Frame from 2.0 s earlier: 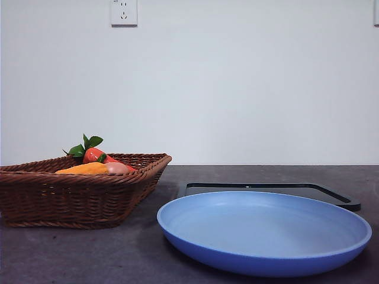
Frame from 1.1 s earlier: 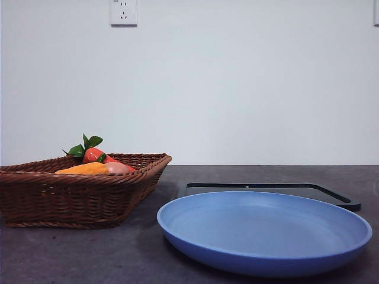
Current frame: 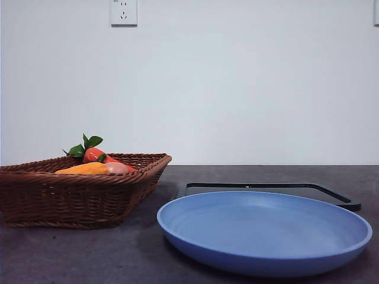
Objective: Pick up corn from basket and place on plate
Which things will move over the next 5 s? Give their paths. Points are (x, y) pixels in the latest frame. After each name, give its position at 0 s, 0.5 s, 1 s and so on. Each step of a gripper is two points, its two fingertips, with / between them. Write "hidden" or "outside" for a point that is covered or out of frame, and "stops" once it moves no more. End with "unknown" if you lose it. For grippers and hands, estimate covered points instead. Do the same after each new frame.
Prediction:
blue plate: (264, 233) (264, 233) (264, 233) (265, 213) (268, 143) (273, 96) (273, 91) (273, 91) (273, 98) (263, 133) (228, 136)
orange-yellow corn cob: (82, 173) (82, 173) (82, 173) (82, 173) (82, 173) (82, 173) (89, 173) (89, 174) (96, 161) (140, 98) (202, 112)
left gripper: outside outside outside outside (46, 89)/(29, 93) (95, 168)/(55, 170) (105, 181)/(67, 182) (97, 186)/(67, 187) (98, 173)/(71, 174) (151, 102)/(119, 107) (214, 112)/(174, 120)
right gripper: outside (324, 166)/(356, 188) (329, 213)/(341, 223) (325, 195)/(332, 202) (330, 130)/(336, 137) (341, 87)/(348, 94) (340, 83)/(347, 90) (339, 82)/(345, 89) (337, 89)/(344, 95) (323, 123)/(328, 128) (289, 137)/(294, 141)

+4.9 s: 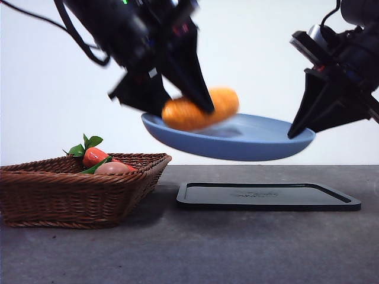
blue plate: (229, 136) (228, 137) (240, 145) (252, 163) (252, 185) stops
orange-yellow corn cob: (200, 109) (210, 120) (239, 137) (256, 160) (255, 179) stops
left gripper: (212, 111)/(174, 120) (223, 114)/(178, 122) (233, 61)/(196, 82) (236, 26)/(205, 56) (236, 25)/(205, 56) (236, 26)/(205, 56) (229, 32)/(203, 57) (209, 50)/(205, 55) (200, 51)/(197, 55) outside outside
right gripper: (290, 137)/(294, 141) (289, 136)/(293, 140) (299, 141)/(303, 145) (302, 162)/(306, 166) (301, 184)/(305, 188) (304, 156)/(321, 165) (337, 45)/(356, 59) (326, 31)/(332, 35) (309, 24)/(314, 28) (293, 10)/(297, 15) (286, 2)/(290, 6)

